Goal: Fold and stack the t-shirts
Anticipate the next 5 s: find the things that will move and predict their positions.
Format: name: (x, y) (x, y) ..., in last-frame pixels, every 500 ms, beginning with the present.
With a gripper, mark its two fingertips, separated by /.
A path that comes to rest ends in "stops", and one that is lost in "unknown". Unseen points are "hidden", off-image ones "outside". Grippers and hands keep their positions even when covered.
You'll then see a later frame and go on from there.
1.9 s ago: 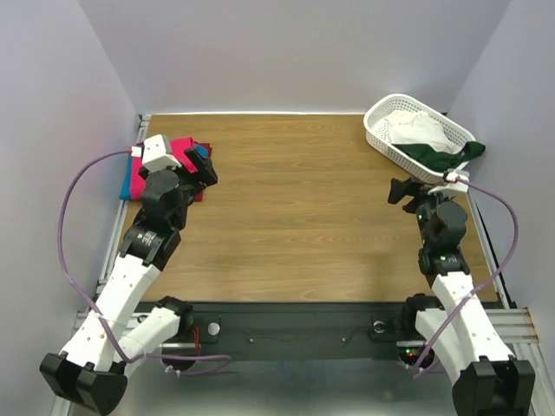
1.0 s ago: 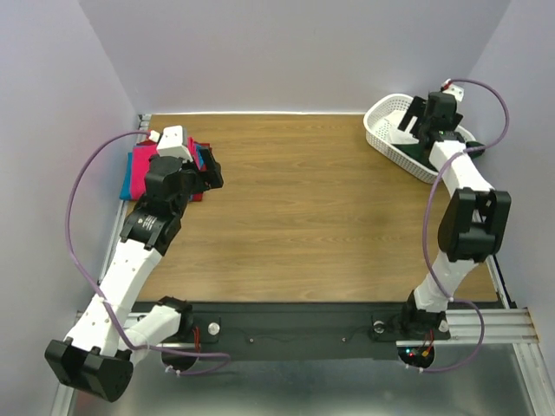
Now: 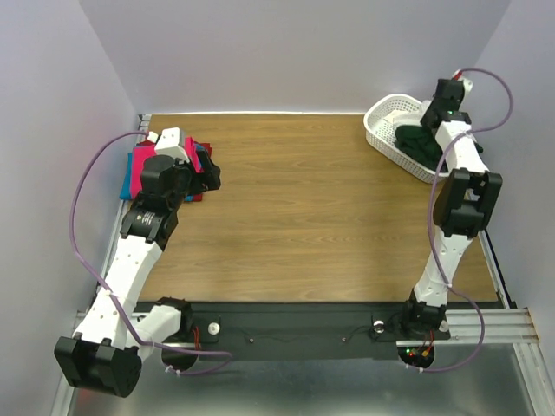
white and green t-shirt: (426, 138) (437, 81) (378, 94) (290, 189) (272, 211) (272, 211) (272, 211) (271, 208) (279, 158) (253, 200) (250, 209)
robot's left gripper: (188, 173)/(219, 168) (190, 173)/(220, 169) (183, 171)/(212, 165) (196, 170)/(224, 162) (236, 189)/(263, 185) (256, 203)/(282, 203) (265, 200)/(265, 200) (255, 190)/(255, 190) (275, 114)/(275, 114) (196, 158)/(211, 148) (223, 176)/(243, 169)
robot's right gripper: (431, 122)/(433, 123) (473, 26)/(477, 26) (419, 47)/(421, 47) (300, 168)/(323, 166) (318, 209)/(342, 210) (312, 217)/(334, 219) (309, 217)/(330, 218) (294, 218)/(309, 219) (311, 191)/(329, 188) (326, 190)/(347, 189) (321, 200)/(344, 200)

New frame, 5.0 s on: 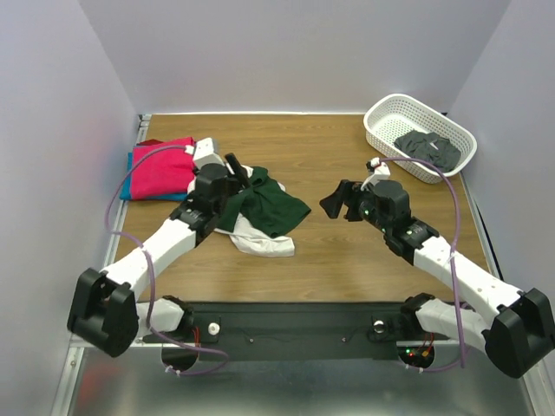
white and green t-shirt: (250, 209) (250, 209) (250, 209) (253, 210) (257, 206) (272, 160) (277, 190) stops
robot's left gripper: (223, 176)/(244, 169) (223, 206)/(245, 201) (234, 207)/(234, 207) (237, 199)/(237, 199) (242, 169)/(243, 168) (229, 123)/(230, 123) (203, 187)/(227, 175) (245, 186)/(267, 180) (251, 180)/(270, 175) (258, 179)/(259, 179) (233, 142)/(233, 142)
robot's right gripper: (321, 200)/(344, 200) (317, 203)/(340, 204) (295, 236)/(315, 235) (283, 242)/(297, 240) (290, 241)/(290, 241) (345, 151)/(345, 151) (354, 212)/(354, 212) (353, 214)/(353, 214) (351, 218)/(351, 218) (351, 217)/(351, 217) (368, 194)/(368, 194)

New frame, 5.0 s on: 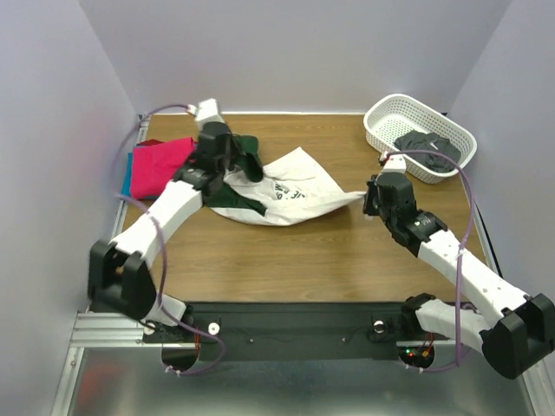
white and green t-shirt: (276, 188) (248, 176) (273, 198) (261, 214) (253, 224) (255, 230) (259, 238) (262, 247) (263, 254) stops
robot's left gripper: (232, 142)/(233, 142) (149, 109)/(149, 109) (173, 96)/(173, 96) (188, 145)/(188, 145) (175, 159)/(175, 159) (172, 164)/(172, 164) (171, 168)/(171, 168) (167, 169)/(168, 169) (159, 172)/(159, 172) (165, 173)/(165, 173) (168, 173)/(168, 173)
robot's right gripper: (368, 194)/(368, 194) (400, 159)/(400, 159) (405, 168)/(405, 168) (343, 235)/(343, 235) (315, 284)/(322, 279) (284, 215)/(308, 204) (290, 213)/(291, 213) (283, 264)/(283, 264) (289, 264)/(309, 246) (290, 224)/(313, 215) (282, 228)/(301, 222)

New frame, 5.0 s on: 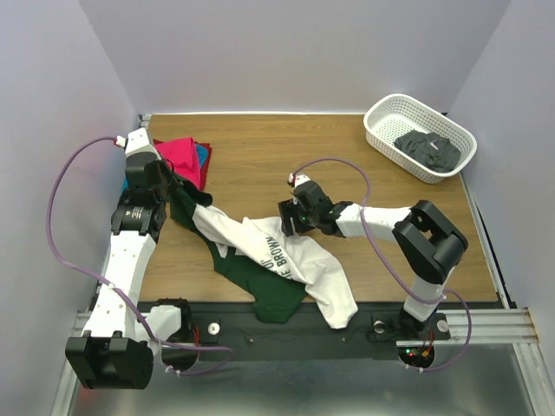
white and green t-shirt: (264, 255) (265, 254) (269, 241) (267, 249) (267, 247) (267, 247) (269, 240) (259, 200) (261, 159) (279, 199) (285, 217)
robot's left gripper: (168, 173)/(168, 173) (168, 173)/(169, 173) (169, 173)/(170, 173) (176, 176)/(176, 175) (176, 176)/(176, 175) (177, 176)/(177, 175) (177, 175)/(178, 175) (165, 112)/(165, 112) (144, 75)/(144, 75) (123, 112)/(123, 112) (191, 41)/(191, 41)
robot's right gripper: (282, 228)/(301, 222) (291, 218)/(291, 218) (329, 191)/(329, 191) (329, 227)/(339, 226) (318, 209)/(342, 206) (320, 213)/(337, 211) (327, 210)/(327, 210) (344, 121)/(344, 121) (412, 101)/(412, 101) (490, 111)/(490, 111) (422, 96)/(422, 96)

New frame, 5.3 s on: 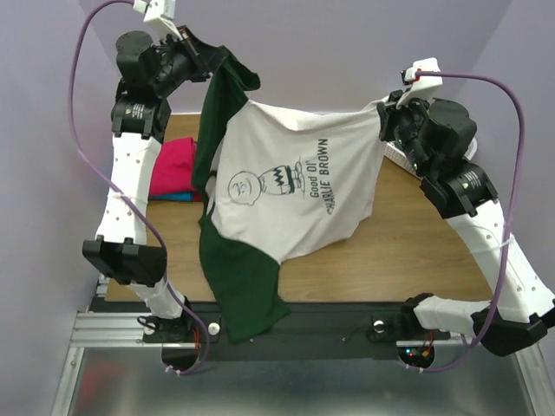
white and green t-shirt: (277, 192) (309, 146) (312, 209) (299, 239) (283, 238) (271, 250) (272, 249) (274, 248) (286, 242) (294, 236) (296, 234)
robot's left gripper: (225, 51)/(225, 51) (214, 48)/(214, 48) (105, 103)/(106, 103) (191, 62)/(191, 62) (215, 128)/(242, 122) (218, 140)/(246, 133) (235, 171)/(260, 165) (251, 185)/(274, 181) (270, 174)/(292, 171) (278, 153)/(300, 152) (270, 156)/(298, 157)
robot's right gripper: (382, 101)/(382, 101) (424, 94)/(424, 94) (525, 116)/(525, 116) (476, 119)/(476, 119) (349, 198)/(379, 198) (337, 193)/(365, 194) (318, 190)/(343, 190) (322, 182)/(346, 184) (337, 171)/(361, 176) (342, 161)/(366, 165) (351, 157)/(377, 160)

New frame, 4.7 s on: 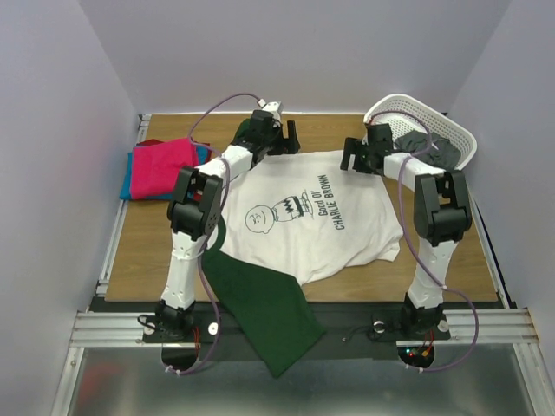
white and green t-shirt: (296, 234) (296, 234) (296, 234) (296, 234) (296, 234) (296, 232) (296, 226) (301, 210) (298, 204) (292, 201) (289, 199)
robot's left gripper: (278, 146)/(301, 146) (265, 200)/(293, 200) (263, 302)/(292, 304) (255, 354)/(280, 352) (257, 358)/(281, 353) (277, 361)/(277, 361) (269, 302)/(269, 302) (255, 233)/(255, 233) (248, 195)/(248, 195) (220, 176)/(220, 176) (211, 173)/(211, 173)
robot's right gripper: (342, 165)/(365, 169) (356, 165)/(382, 168) (357, 179)/(383, 182) (357, 181)/(383, 184) (357, 179)/(383, 183) (358, 180)/(384, 184) (364, 196)/(391, 202) (371, 207)/(397, 216) (375, 215)/(400, 226) (375, 222)/(398, 233) (374, 230)/(391, 238)

